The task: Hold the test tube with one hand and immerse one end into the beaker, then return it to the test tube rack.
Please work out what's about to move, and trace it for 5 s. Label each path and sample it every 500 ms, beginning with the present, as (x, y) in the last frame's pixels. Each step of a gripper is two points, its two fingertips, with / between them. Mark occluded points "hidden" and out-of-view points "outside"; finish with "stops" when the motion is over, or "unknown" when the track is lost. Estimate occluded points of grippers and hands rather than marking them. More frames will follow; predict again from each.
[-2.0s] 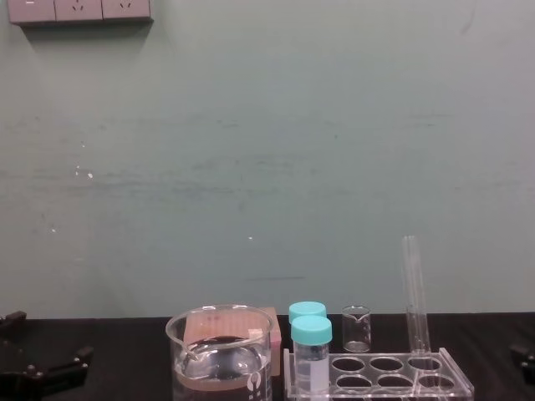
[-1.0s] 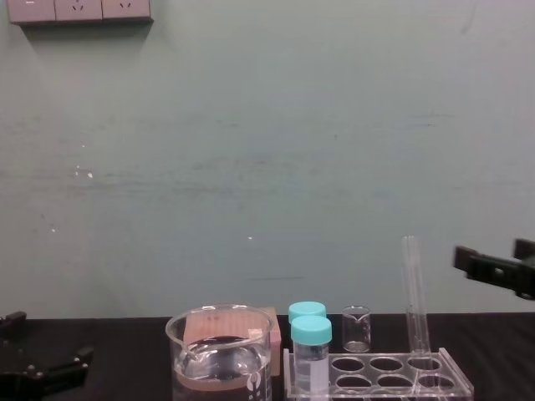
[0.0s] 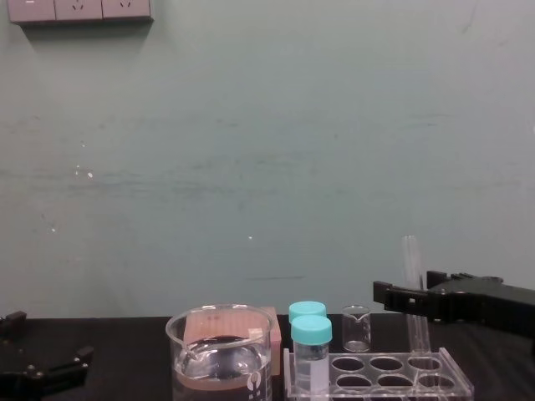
glass test tube: (418, 329) (418, 329) (418, 329) (418, 329) (415, 325) (411, 299) (418, 238) (437, 175) (455, 150) (461, 154) (461, 158)
right gripper: (378, 292)/(431, 280) (374, 297)/(426, 285) (379, 295)/(425, 285) (390, 292)/(414, 287) (393, 287)/(409, 283) (391, 259)/(408, 254) (402, 200)/(419, 195) (423, 137)/(441, 133) (441, 110)/(460, 107) (446, 114)/(466, 111) (445, 119)/(464, 116)

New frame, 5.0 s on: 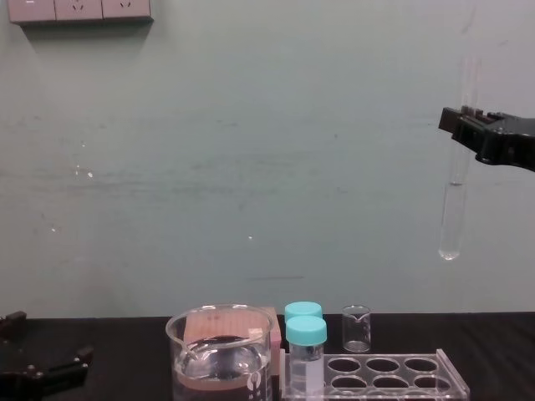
glass test tube: (461, 158) (460, 162) (453, 173) (325, 154) (231, 173) (218, 222) (227, 256) (226, 276) (226, 289) (226, 295) (228, 296)
right gripper: (445, 119)/(464, 116) (444, 123)/(463, 119) (438, 134)/(457, 132) (311, 116)/(328, 113) (213, 133)/(232, 130) (199, 179)/(216, 175) (207, 210)/(223, 206) (207, 231)/(223, 227) (206, 244)/(222, 239) (207, 250)/(222, 245) (208, 252)/(223, 246)

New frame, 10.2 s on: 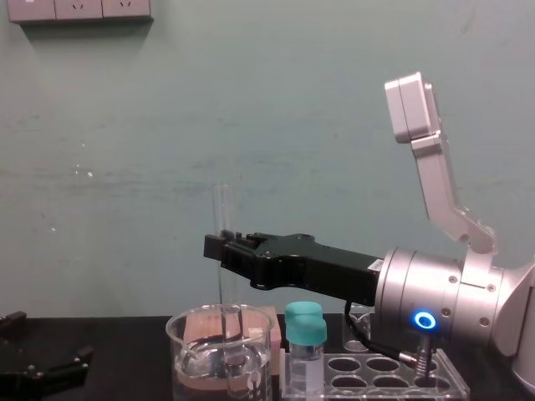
glass test tube: (229, 290) (236, 233) (244, 176) (280, 161) (358, 208) (423, 248) (423, 253) (420, 260) (421, 271) (421, 283) (418, 298)
right gripper: (209, 246)/(224, 241) (218, 188)/(234, 183) (227, 130)/(244, 126) (263, 115)/(281, 111) (341, 165)/(358, 160) (405, 206)/(423, 201) (406, 212)/(424, 208) (402, 219)/(421, 214) (403, 230)/(422, 225) (402, 243)/(420, 238) (400, 257)/(417, 252)

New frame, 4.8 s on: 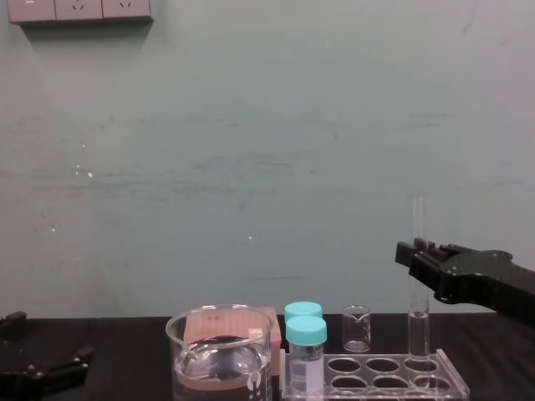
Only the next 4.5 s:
glass test tube: (419, 293) (418, 304) (417, 313) (417, 320) (417, 327) (413, 328) (406, 331) stops
right gripper: (400, 252)/(418, 247) (399, 264)/(416, 259) (399, 274)/(415, 269) (399, 282)/(415, 276) (399, 290)/(415, 284) (392, 291)/(418, 282) (384, 292)/(423, 279) (394, 269)/(448, 254) (460, 205)/(519, 194) (487, 297)/(533, 284)

